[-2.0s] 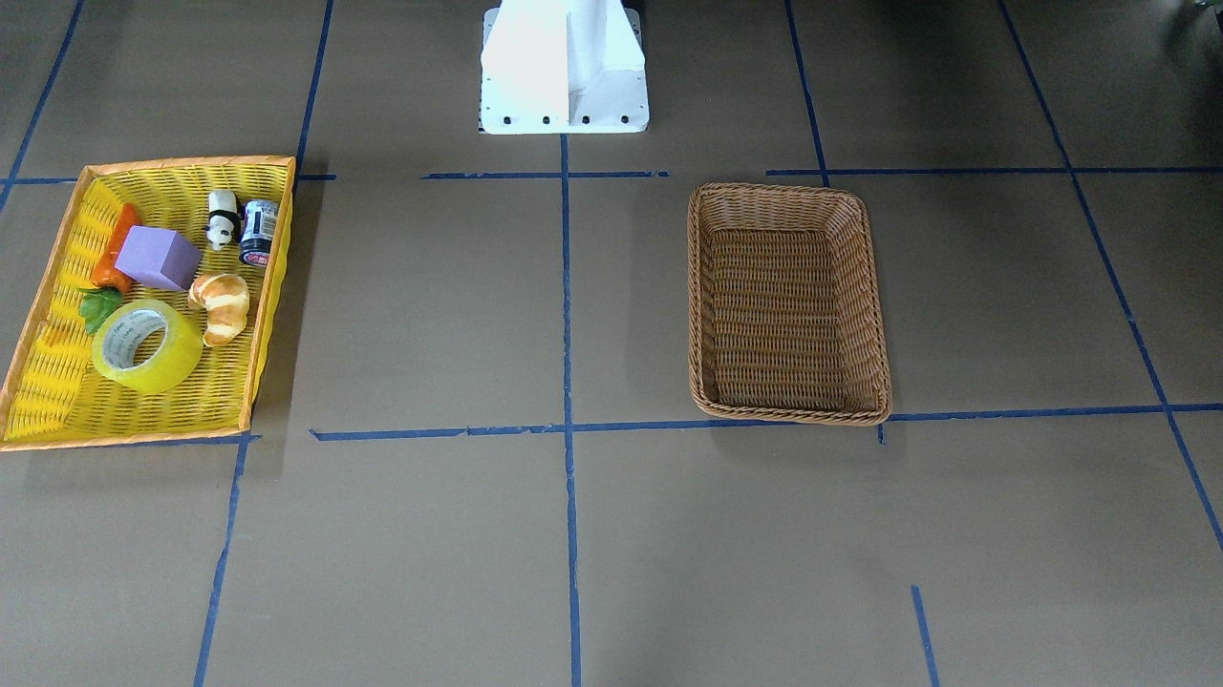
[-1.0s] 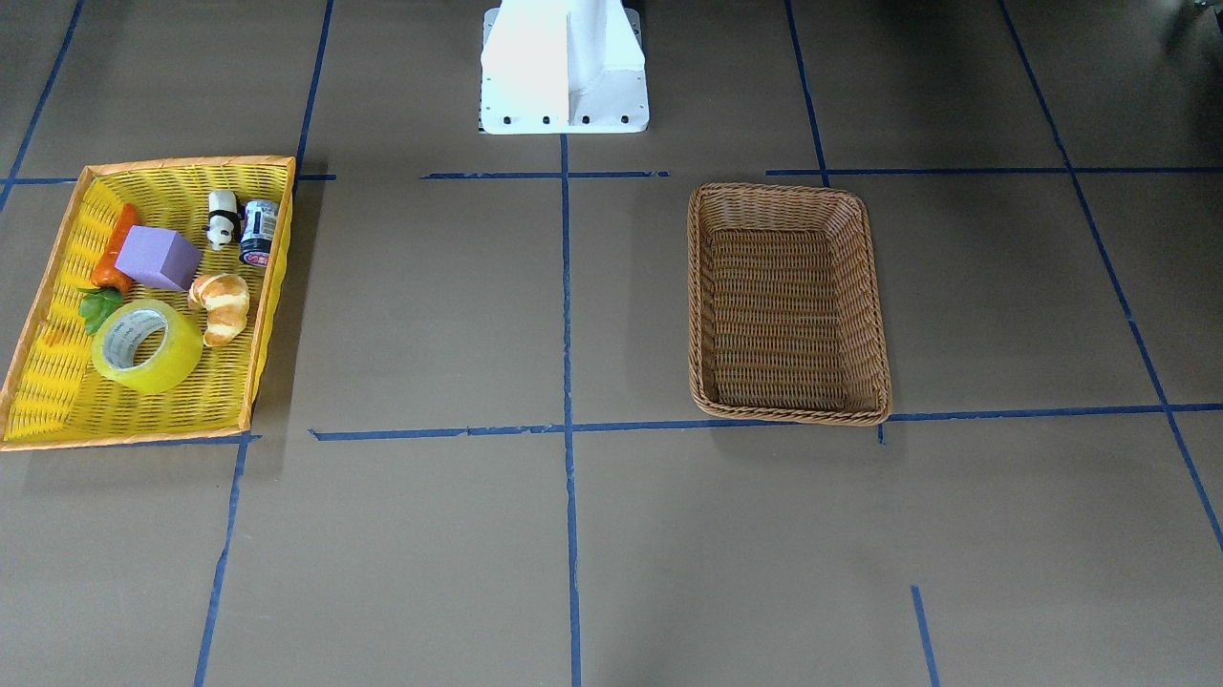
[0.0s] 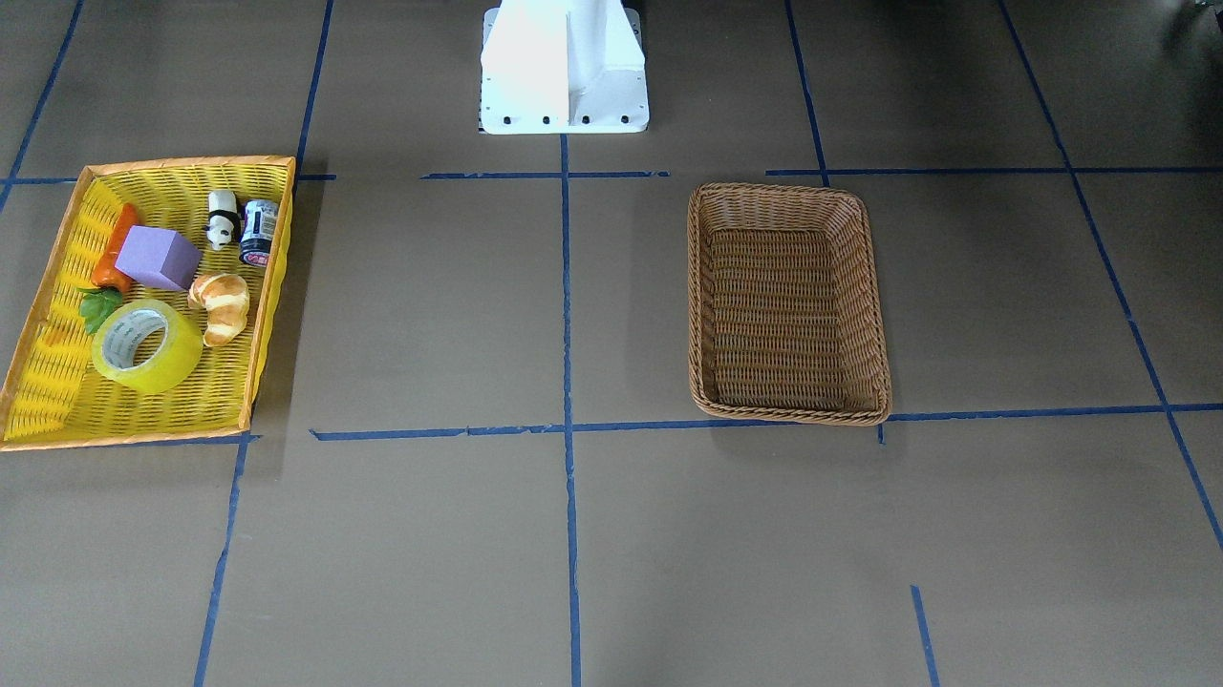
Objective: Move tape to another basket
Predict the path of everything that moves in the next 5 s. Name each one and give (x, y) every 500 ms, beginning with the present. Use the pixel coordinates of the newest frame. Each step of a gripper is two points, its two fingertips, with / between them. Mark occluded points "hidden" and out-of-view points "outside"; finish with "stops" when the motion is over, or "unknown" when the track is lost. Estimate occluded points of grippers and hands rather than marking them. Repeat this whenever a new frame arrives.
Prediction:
yellow tape roll: (147, 345) (147, 345) (147, 345) (147, 345) (147, 345) (147, 345) (147, 346) (147, 347) (124, 338) (89, 323) (122, 298)
robot's right gripper: outside outside (63, 341)/outside (114, 343)/(38, 349) (143, 345)/(69, 351) (142, 349)/(68, 353) (147, 349)/(75, 353) (132, 352)/(100, 354) (119, 353)/(104, 355) (72, 335)/(57, 338) (99, 310)/(85, 313)

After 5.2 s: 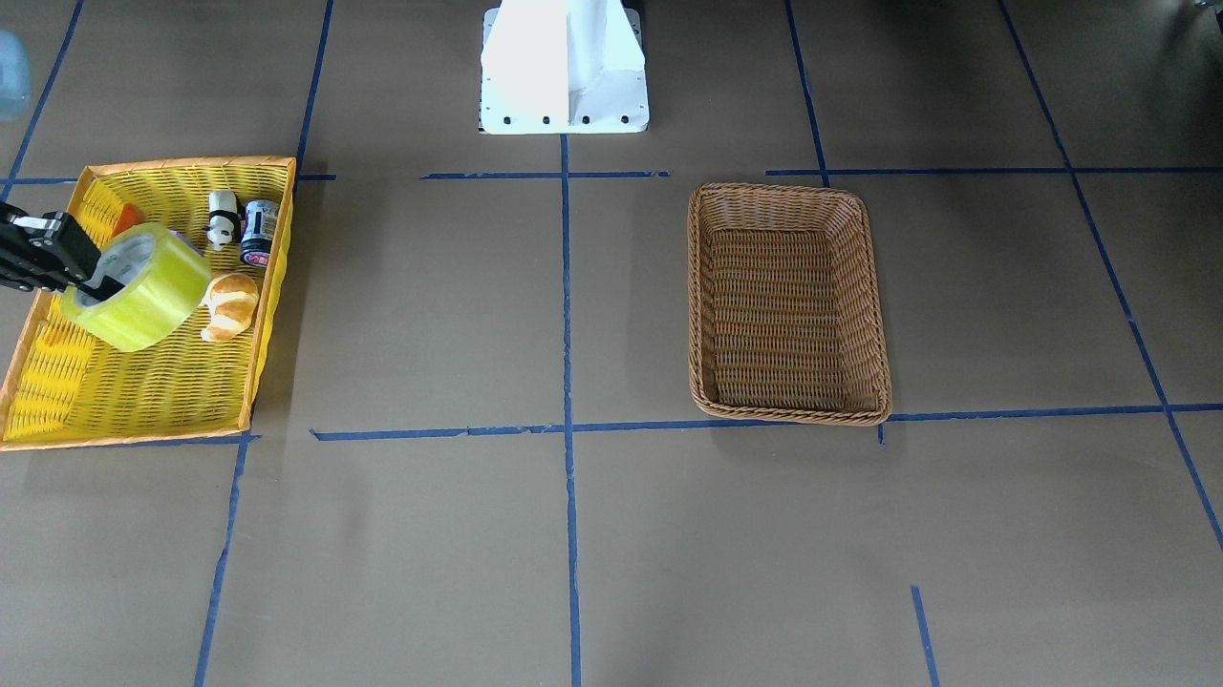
yellow tape roll: (138, 286) (235, 238) (333, 190) (419, 147) (455, 123) (482, 89) (501, 45) (531, 13) (540, 7) (548, 3) (552, 2)
robot's left gripper: outside (1095, 254)/(1036, 248) (928, 228)/(883, 223) (878, 215)/(835, 209) (853, 194)/(813, 183) (767, 132)/(740, 106) (674, 64)/(664, 30) (627, 17)/outside outside outside outside
robot's right gripper: (123, 298)/(109, 301) (207, 239)/(194, 242) (297, 187)/(284, 192) (419, 171)/(408, 177) (466, 148)/(458, 156) (481, 119)/(478, 128) (505, 70)/(502, 81) (539, 30)/(537, 40) (550, 14)/(548, 25) (558, 13)/(556, 23) (561, 13)/(560, 23)

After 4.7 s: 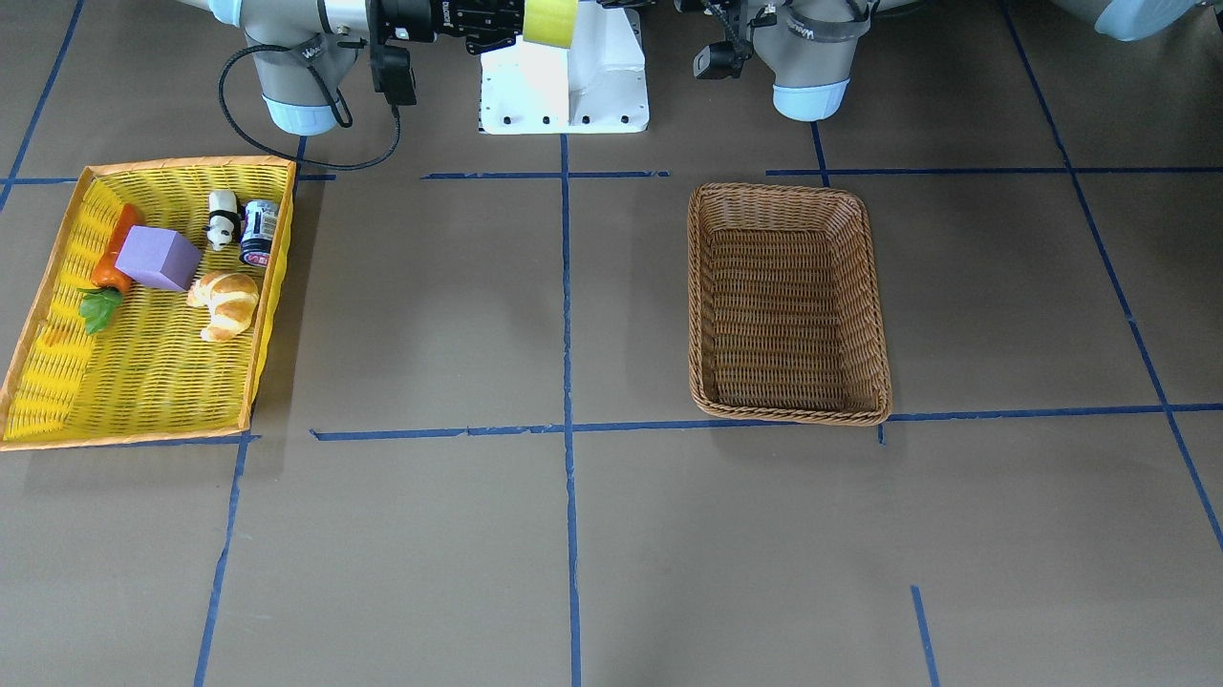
yellow tape roll: (550, 2) (553, 2) (556, 2) (564, 2) (572, 2) (627, 37) (687, 91) (727, 161) (767, 230) (777, 266) (781, 294)
robot's left gripper: outside outside outside outside outside (605, 7)/outside (671, 91)/(668, 85) (716, 168)/(708, 164) (741, 227)/(730, 226) (748, 265)/(735, 265) (770, 286)/(757, 286)
robot's right gripper: (559, 12)/(558, 22) (562, 13)/(560, 23) (563, 9)/(560, 25) outside/(547, 41) outside/(546, 39) outside/(543, 40) (527, 28)/(519, 81) (468, 132)/(434, 174) (397, 228)/(342, 253) (261, 303)/(185, 323) (156, 314)/(73, 338)

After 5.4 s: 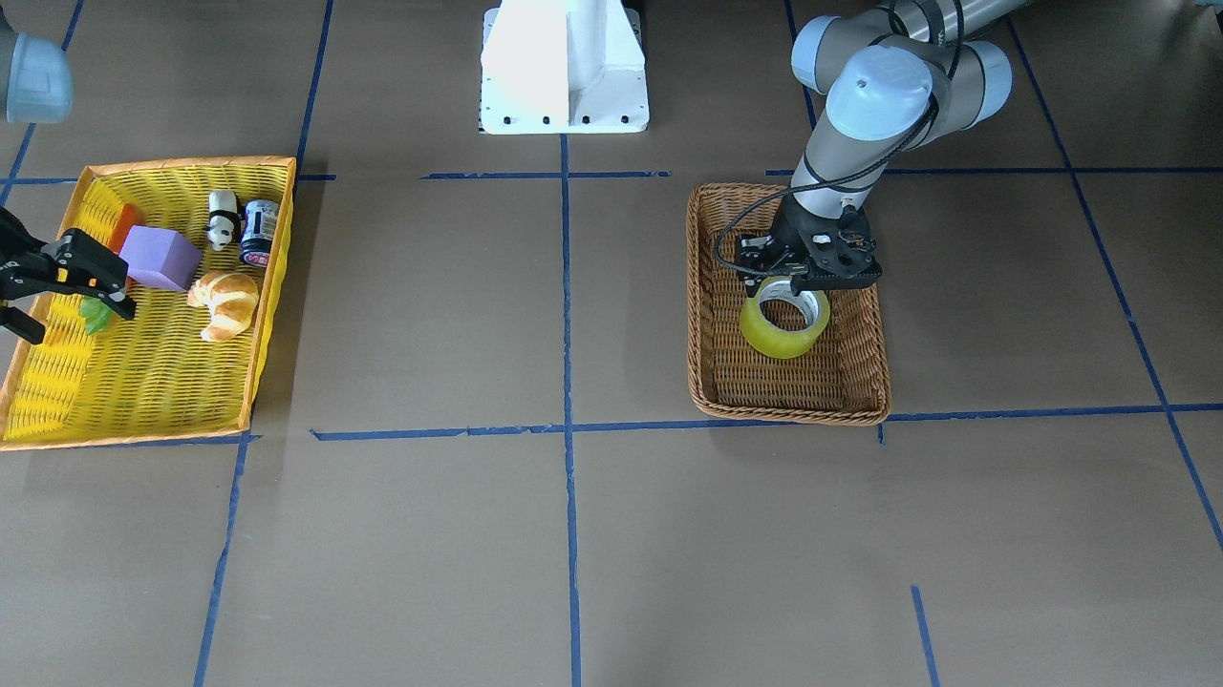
robot's left gripper: (789, 291)/(754, 292) (876, 271)/(804, 270) (1082, 266)/(1004, 256) outside/(1183, 229) outside outside stops
robot's right gripper: (131, 313)/(47, 337) (57, 309)/outside outside outside outside outside outside outside outside outside outside

